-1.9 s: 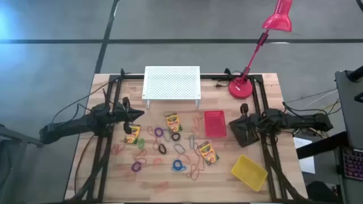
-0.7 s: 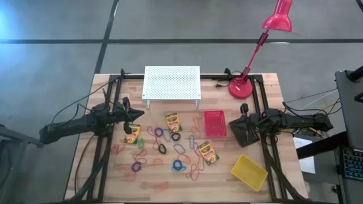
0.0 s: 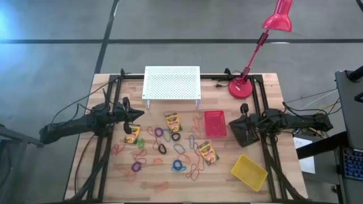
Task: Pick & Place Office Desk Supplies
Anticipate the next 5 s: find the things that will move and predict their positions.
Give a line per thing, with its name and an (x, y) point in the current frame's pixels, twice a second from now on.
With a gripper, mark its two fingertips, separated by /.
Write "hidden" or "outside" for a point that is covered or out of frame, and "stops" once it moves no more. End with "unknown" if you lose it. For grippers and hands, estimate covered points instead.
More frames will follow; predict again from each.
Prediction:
red plastic basket: (215, 124) (215, 124) (215, 124) (215, 124) (215, 124) (216, 127) (195, 113) (183, 84) (184, 78) stops
robot's right gripper: (229, 124)/(229, 124) (230, 123)/(230, 123) (220, 121)/(221, 119) (215, 113)/(216, 107) (211, 114)/(211, 110) (218, 116)/(218, 116) (201, 104)/(201, 104) (191, 71)/(191, 71) (194, 73)/(195, 73) (194, 72)/(196, 68) (194, 88)/(192, 82)

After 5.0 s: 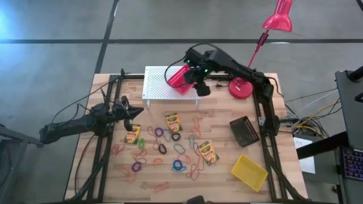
red plastic basket: (184, 79) (184, 76) (185, 73) stops
black plastic basket: (244, 131) (244, 131) (244, 131) (244, 131) (244, 131) (244, 131) (244, 131) (244, 132) (230, 130) (193, 112) (182, 95)
robot's right gripper: (194, 88)/(192, 82) (191, 86)/(191, 85) (185, 78)/(185, 78) (186, 79)/(186, 79) (185, 81)/(185, 77) (200, 108)/(201, 104) (231, 130)/(234, 127) (236, 142)/(240, 138) (228, 140)/(228, 140) (195, 122)/(195, 122) (189, 103)/(189, 103)

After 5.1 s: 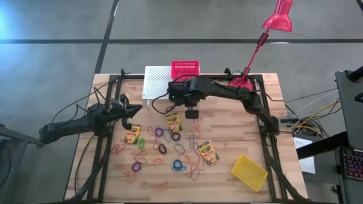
yellow plastic basket: (250, 173) (250, 173) (250, 173) (250, 173) (250, 173) (250, 173) (248, 173) (220, 153) (218, 139) (225, 133) (225, 131)
robot's left gripper: (142, 106)/(142, 107) (142, 106)/(142, 107) (142, 107)/(143, 108) (142, 107)/(143, 108) (143, 107)/(143, 108) (143, 108)/(143, 109) (143, 108)/(143, 109) (145, 112)/(145, 113) (150, 116)/(150, 117) stops
robot's right gripper: (190, 102)/(190, 102) (191, 97)/(191, 97) (191, 99)/(191, 95) (198, 116)/(198, 112) (233, 157)/(235, 153) (246, 164)/(250, 158) (243, 161)/(244, 160) (215, 141)/(215, 141) (219, 122)/(219, 122) (227, 120)/(228, 120) (229, 137)/(230, 131)

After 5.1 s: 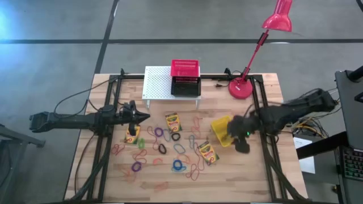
yellow plastic basket: (225, 131) (225, 131) (210, 139) (165, 116) (152, 96) (155, 89) (158, 82) (159, 79) stops
robot's left gripper: (150, 116)/(150, 116) (149, 111)/(150, 112) (149, 111)/(150, 112) (150, 114)/(150, 115) (149, 114)/(149, 115) (149, 111)/(150, 112) (148, 107)/(149, 108) (137, 96)/(137, 96) (141, 83)/(141, 83) (149, 77)/(149, 77) (148, 73)/(148, 73)
robot's right gripper: (231, 145)/(231, 139) (231, 147)/(230, 143) (211, 152)/(210, 152) (163, 131)/(163, 131) (155, 96)/(155, 96) (158, 92)/(158, 92) (158, 91)/(159, 88) (172, 92)/(173, 88) (205, 88)/(206, 87) (211, 94)/(212, 94) (208, 89)/(209, 88)

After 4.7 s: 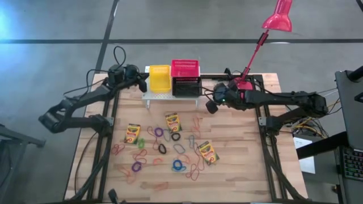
robot's left gripper: (150, 74)/(150, 74) (144, 73)/(144, 73) (143, 76)/(143, 76) (143, 78)/(143, 78) (143, 79)/(143, 79) (143, 79)/(143, 79) (142, 83)/(142, 83) stops
robot's right gripper: (212, 95)/(213, 94) (207, 83)/(207, 82) (197, 84)/(198, 83) (202, 75)/(203, 75) (195, 68)/(196, 67) (199, 70)/(199, 69) (199, 90)/(200, 89) (198, 91)/(199, 90) (201, 89)/(202, 89) (186, 106)/(186, 105) (175, 98)/(176, 97)

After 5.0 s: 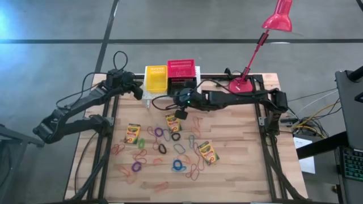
orange rubber band: (196, 132) hidden hidden (196, 132) (196, 132) (195, 129) (191, 108) (182, 72) stops
robot's left gripper: (142, 83)/(142, 83) (142, 86)/(142, 86) (144, 88)/(144, 88) (142, 87)/(142, 87) (139, 86)/(139, 86) (139, 87)/(139, 87) (139, 87)/(139, 87) (140, 83)/(140, 83) (140, 83)/(140, 83) (149, 95)/(149, 95) (157, 135)/(157, 136)
robot's right gripper: (175, 97)/(175, 96) (182, 107)/(182, 106) (201, 134)/(202, 132) (198, 136)/(201, 131) (198, 138)/(200, 134) (201, 135)/(201, 135) (191, 106)/(191, 106) (186, 69)/(186, 69) (185, 65)/(188, 62) (185, 84)/(187, 78) (197, 132)/(199, 128)

